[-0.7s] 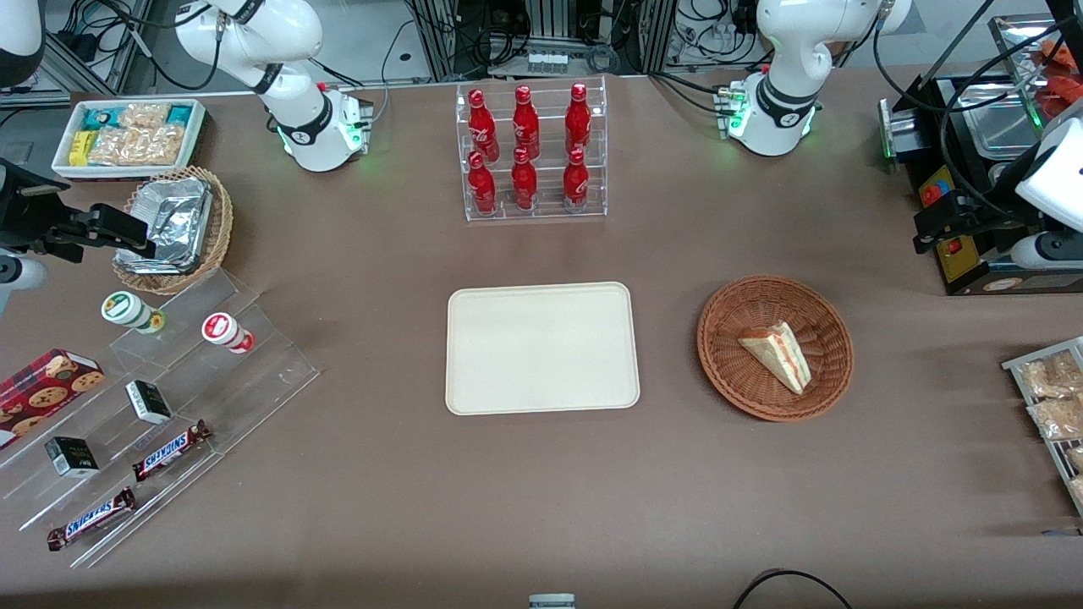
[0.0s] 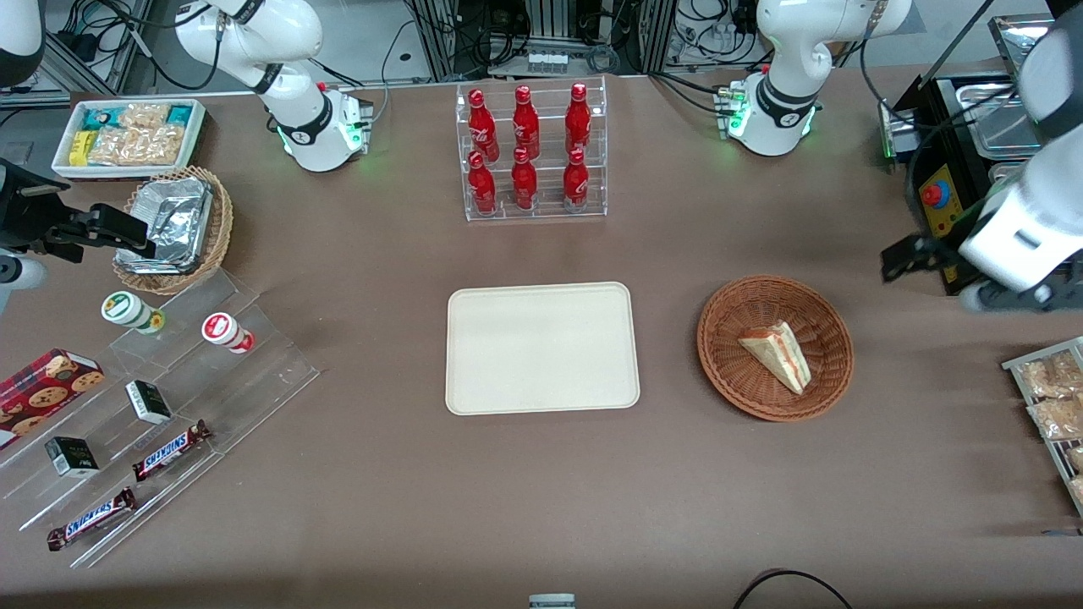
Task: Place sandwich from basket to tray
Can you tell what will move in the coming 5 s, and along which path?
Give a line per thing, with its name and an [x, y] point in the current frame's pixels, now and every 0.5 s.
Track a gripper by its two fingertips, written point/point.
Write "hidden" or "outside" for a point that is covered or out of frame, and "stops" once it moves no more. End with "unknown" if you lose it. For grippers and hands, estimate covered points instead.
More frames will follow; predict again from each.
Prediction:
triangular sandwich: [778, 355] [778, 358] [778, 360] [779, 361] [783, 363] [761, 357] [640, 345] [562, 350] [537, 345] stops
right gripper: [885, 257]/[888, 279] [835, 299]/[850, 313] [785, 342]/[812, 346] [775, 353]/[800, 354] [781, 354]/[806, 355] [754, 344]/[782, 346] [628, 337]/[654, 337] [550, 347]/[575, 347] [526, 345]/[550, 345] [543, 339]/[569, 342] [568, 333]/[597, 339]

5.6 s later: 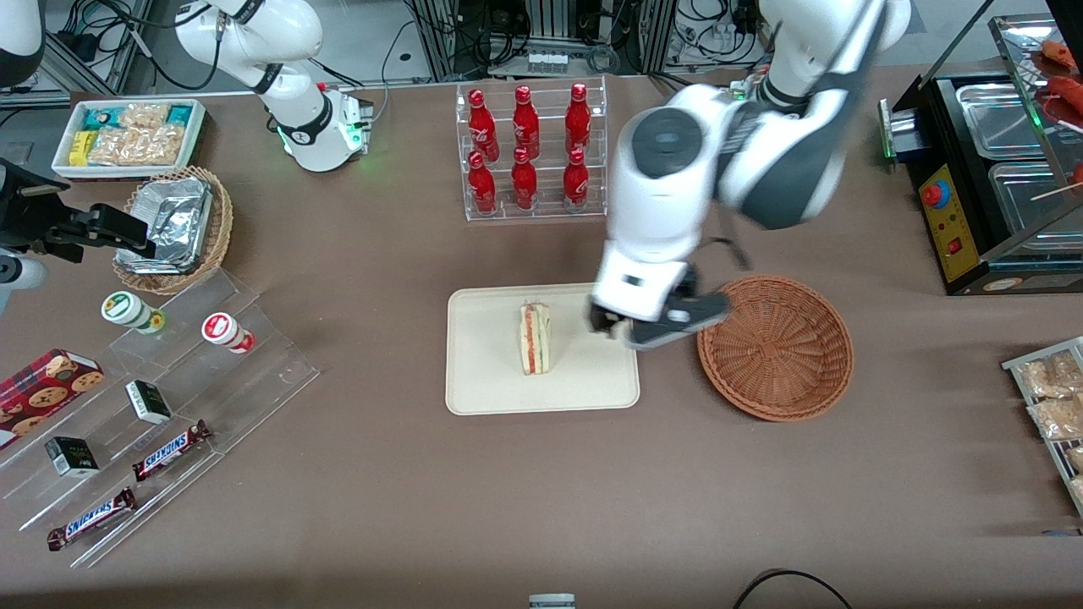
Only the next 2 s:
right gripper: [601, 325]/[633, 337] [745, 316]/[785, 333] [841, 257]/[851, 278] [887, 239]/[891, 262] [911, 244]/[915, 267]

